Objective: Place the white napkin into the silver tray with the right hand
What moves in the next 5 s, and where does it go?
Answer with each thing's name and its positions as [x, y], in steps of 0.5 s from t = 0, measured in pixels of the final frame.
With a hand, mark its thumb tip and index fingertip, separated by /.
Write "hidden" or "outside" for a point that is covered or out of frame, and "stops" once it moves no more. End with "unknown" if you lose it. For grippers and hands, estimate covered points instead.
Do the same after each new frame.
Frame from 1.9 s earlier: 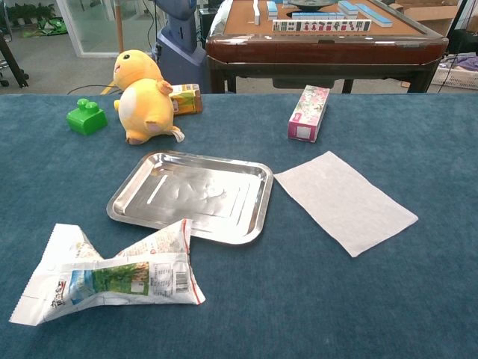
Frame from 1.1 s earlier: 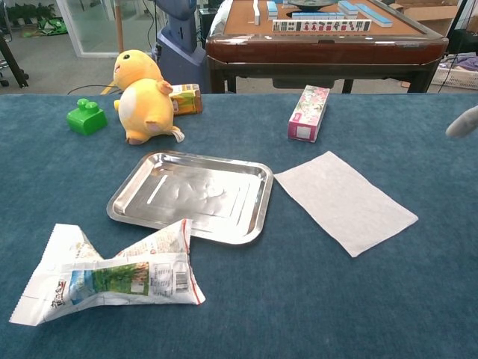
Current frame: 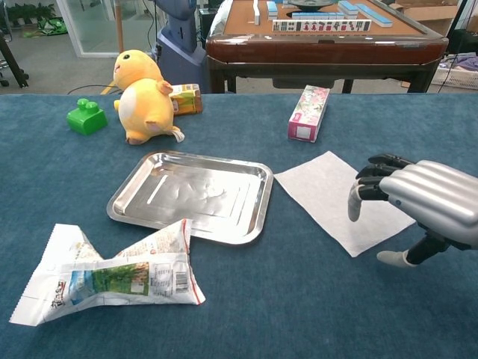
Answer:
white napkin: [344, 202] [344, 202] [344, 202] [344, 201] [342, 195] [340, 187] [339, 177] [341, 165] [312, 116] [209, 148] [206, 185]
five-fingered robot hand: [379, 257]/[353, 218] [368, 262]/[344, 225] [362, 260]/[339, 225] [355, 257]/[333, 223] [351, 249]/[332, 216] [347, 236]/[331, 207] [347, 201]/[343, 195] [359, 163]/[357, 160] [324, 74]/[322, 69] [228, 99]/[226, 94] [241, 167]/[238, 163]

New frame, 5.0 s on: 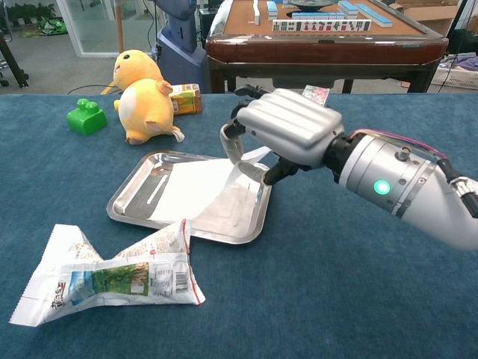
white napkin: [206, 184] [209, 194] [202, 191] [187, 188] [184, 190] [187, 190] [189, 191] [188, 193] stops
five-fingered robot hand: [240, 165]/[238, 161] [247, 198]/[244, 194] [235, 191]/[232, 187] [219, 188]/[216, 184] [220, 197]/[216, 193] [230, 205]/[221, 191] [237, 207]/[223, 184] [234, 215]/[215, 188] [234, 221]/[210, 192] [245, 220]/[215, 187] [292, 191]/[263, 153]

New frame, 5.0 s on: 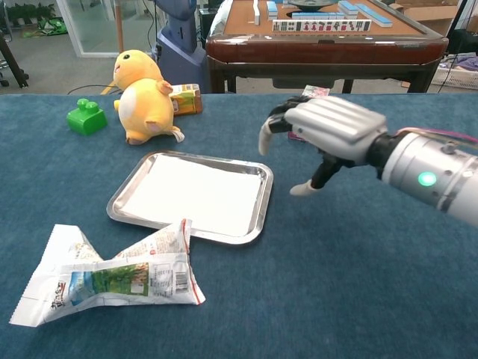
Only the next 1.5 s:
five-fingered robot hand: [292, 191]/[263, 153] [426, 154]/[397, 106] outside outside

